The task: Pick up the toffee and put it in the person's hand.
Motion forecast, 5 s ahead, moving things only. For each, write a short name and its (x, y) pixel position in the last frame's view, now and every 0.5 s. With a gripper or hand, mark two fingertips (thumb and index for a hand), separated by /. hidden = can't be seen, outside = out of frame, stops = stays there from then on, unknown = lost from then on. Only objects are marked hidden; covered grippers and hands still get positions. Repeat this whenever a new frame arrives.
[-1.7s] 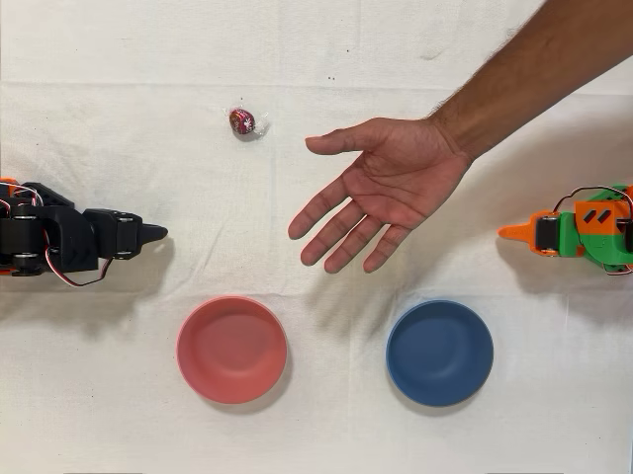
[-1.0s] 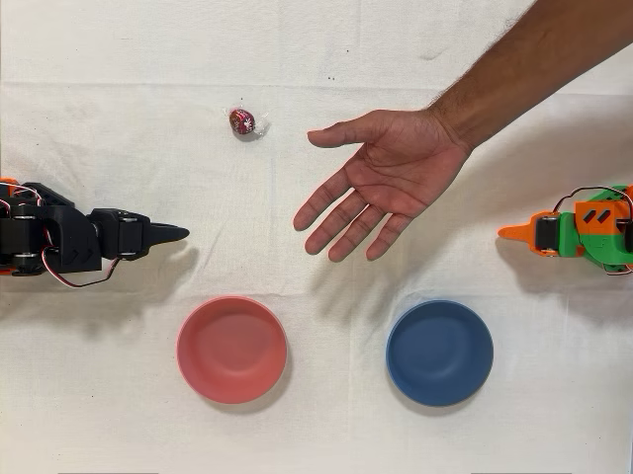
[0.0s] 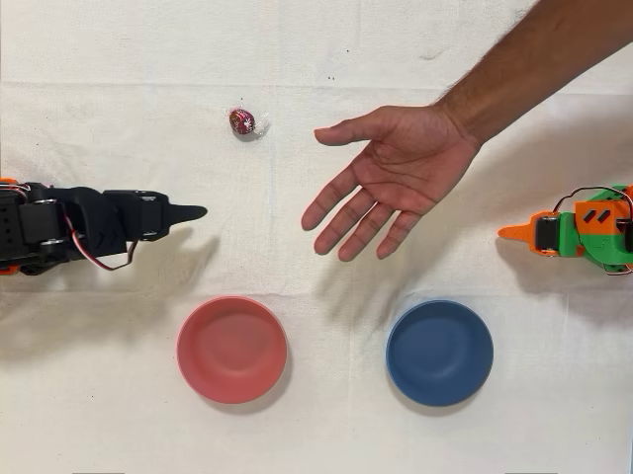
red wrapped toffee: (243, 122) (243, 122) (243, 122) (243, 122) (243, 122) (243, 122) (243, 122) (243, 120) (243, 118) (246, 114) (261, 117)
gripper: (184, 209)/(202, 212) (205, 191)/(226, 191) (223, 175)/(248, 172) (242, 148)/(270, 141) (236, 134)/(264, 125) (235, 124)/(262, 114) (235, 125)/(258, 119) (235, 121)/(253, 116) (235, 120)/(253, 116) (240, 112)/(258, 106) (254, 119)/(272, 115)

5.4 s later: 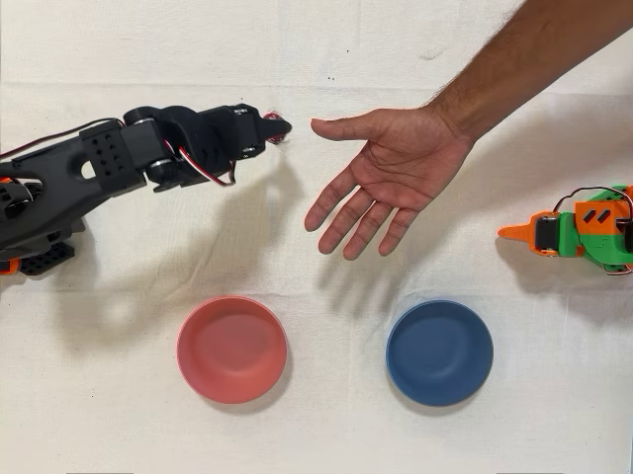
red wrapped toffee: (274, 127) (302, 143) (331, 145) (356, 149) (373, 163) (389, 169) (412, 151) (427, 139) hidden hidden hidden
person's hand: (313, 123)/(308, 228) (315, 111)/(310, 223) (300, 94)/(294, 214) (287, 85)/(282, 207) (291, 88)/(289, 213) (302, 92)/(305, 216) (328, 87)/(345, 208) (345, 84)/(371, 202) outside outside outside
gripper: (272, 130)/(289, 127) (301, 144)/(318, 143) (332, 147)/(349, 147) (356, 151)/(373, 151) (370, 159)/(387, 161) (370, 159)/(391, 161) (355, 168)/(374, 170) (301, 204)/(309, 205) (224, 224)/(227, 225) (188, 230)/(188, 230) (172, 236)/(172, 236)

